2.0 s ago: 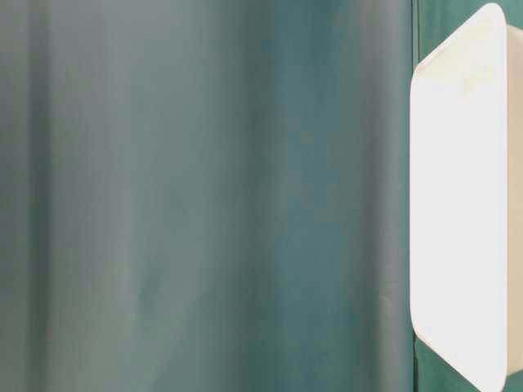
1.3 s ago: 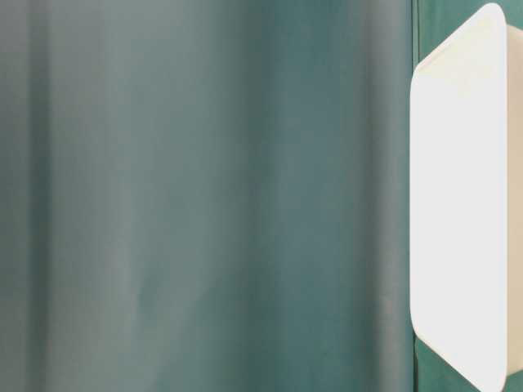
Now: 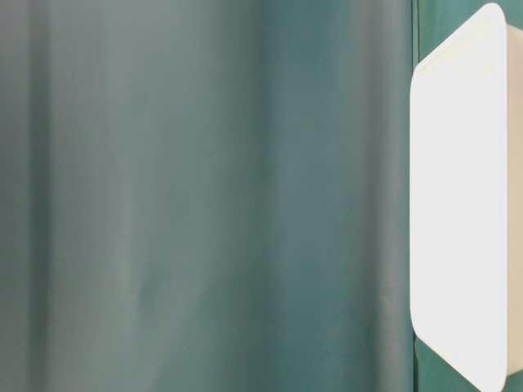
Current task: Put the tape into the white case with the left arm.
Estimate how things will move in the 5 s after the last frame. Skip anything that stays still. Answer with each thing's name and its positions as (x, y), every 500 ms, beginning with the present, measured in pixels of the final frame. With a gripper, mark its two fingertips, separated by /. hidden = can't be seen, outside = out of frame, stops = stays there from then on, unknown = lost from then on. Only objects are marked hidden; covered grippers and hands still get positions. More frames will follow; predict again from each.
robot's left gripper: outside outside outside outside (435, 356)/outside (494, 309)/outside outside outside outside outside outside

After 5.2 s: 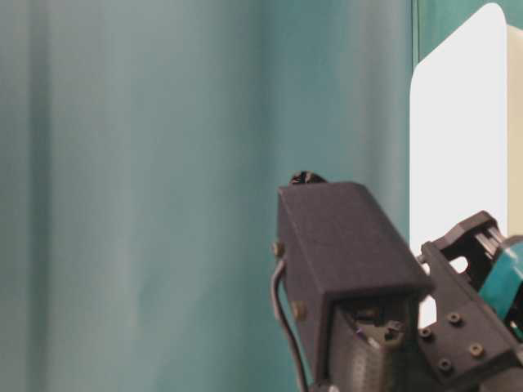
teal tape roll: hidden hidden hidden hidden (470, 276) (450, 278) (420, 282) (430, 288) (441, 292) (451, 291) (462, 289)
robot's left gripper: outside outside outside outside (443, 235)/(458, 247) (401, 258)/(413, 263) (392, 275)/(402, 277) (408, 286)/(417, 287) (401, 288)/(429, 290) (398, 290)/(434, 292) (395, 270)/(432, 276)

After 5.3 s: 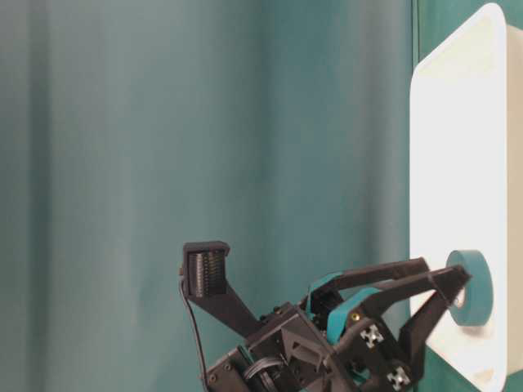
robot's left gripper: (417, 261)/(458, 270) (449, 260)/(505, 288) (489, 308)/outside (466, 361)/outside (419, 362)/outside (409, 343)/outside (425, 233)/(489, 276) (439, 160)/(492, 164) (488, 88)/outside outside outside

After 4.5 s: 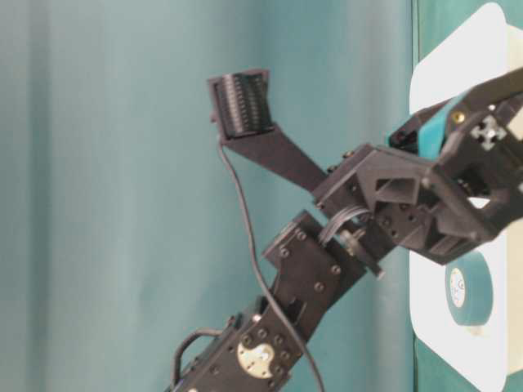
blue tape roll: hidden hidden hidden hidden hidden (505, 46) (471, 69) (437, 101) (437, 113) (473, 113) (495, 112)
robot's left gripper: outside outside outside outside outside (509, 24)/outside (452, 59)/(467, 52) (434, 95)/(446, 89) (432, 102)/(443, 96) (465, 101)/(478, 94) (451, 107)/(494, 85)

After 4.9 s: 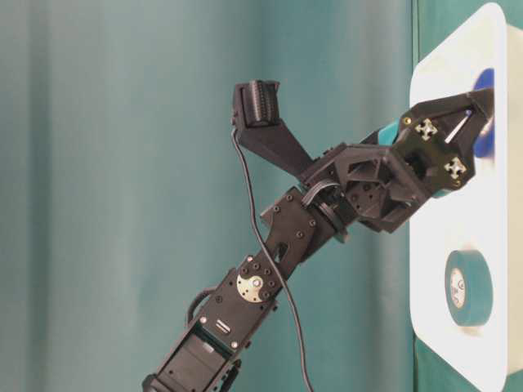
robot's left gripper: (451, 107)/(494, 85) (401, 109)/(436, 88) (378, 192)/(411, 189) (334, 284)/(362, 298) (311, 355)/outside (316, 354)/outside (357, 386)/outside outside outside outside outside

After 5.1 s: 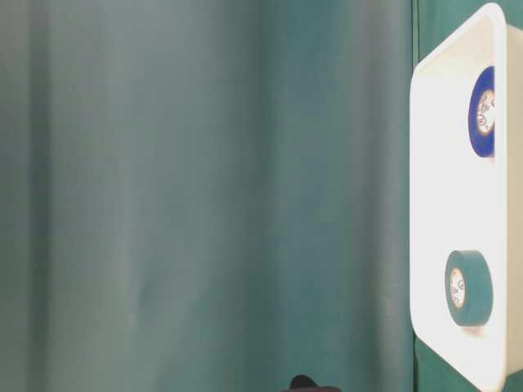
red tape roll: hidden hidden hidden hidden hidden (458, 291) (458, 294) (462, 296) (487, 291) (498, 288) (498, 288)
robot's left gripper: outside outside outside outside (454, 324)/(470, 336) (429, 280)/(441, 283) (420, 283)/(432, 287) (426, 285)/(438, 289) (411, 281)/(456, 293) (412, 282)/(455, 293) (404, 293)/(449, 313)

